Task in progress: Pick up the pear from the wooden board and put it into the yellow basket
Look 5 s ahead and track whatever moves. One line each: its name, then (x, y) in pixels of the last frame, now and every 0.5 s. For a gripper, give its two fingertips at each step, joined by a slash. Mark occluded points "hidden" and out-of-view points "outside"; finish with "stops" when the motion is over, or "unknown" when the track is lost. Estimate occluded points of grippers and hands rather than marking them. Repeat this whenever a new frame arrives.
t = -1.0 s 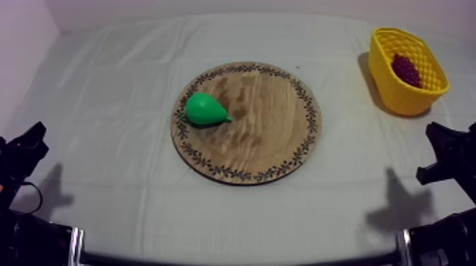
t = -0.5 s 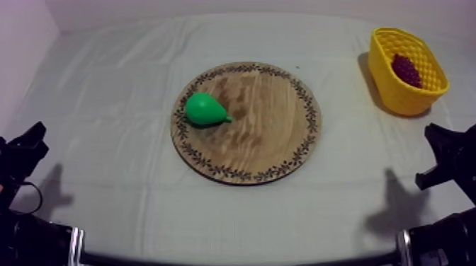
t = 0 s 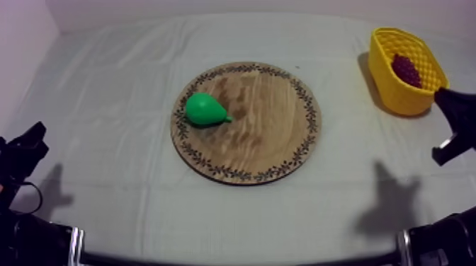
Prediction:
robot's right gripper: (440, 98)/(441, 97) (423, 21)/(423, 21) outside outside (218, 34)/(218, 34) (202, 62)/(203, 60) (194, 85)/(207, 44) (200, 97)/(214, 49) (205, 111)/(217, 69) (206, 125)/(217, 89) (208, 118)/(215, 92)

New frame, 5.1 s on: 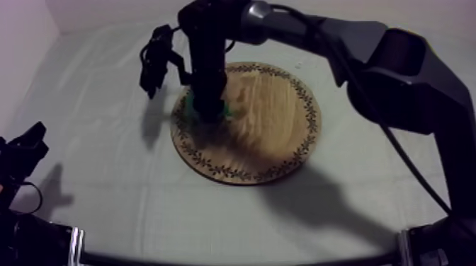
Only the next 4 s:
green toy pear: (205, 105) (254, 16) (322, 32) (390, 49) (422, 67) (405, 83) stops
robot's right gripper: (211, 112)/(218, 87) (256, 27)/(271, 4) outside (412, 22)/(437, 20) (410, 66)/(436, 64) (393, 51)/(424, 45) (415, 42)/(442, 35) (436, 97)/(455, 88) (430, 127)/(432, 126)

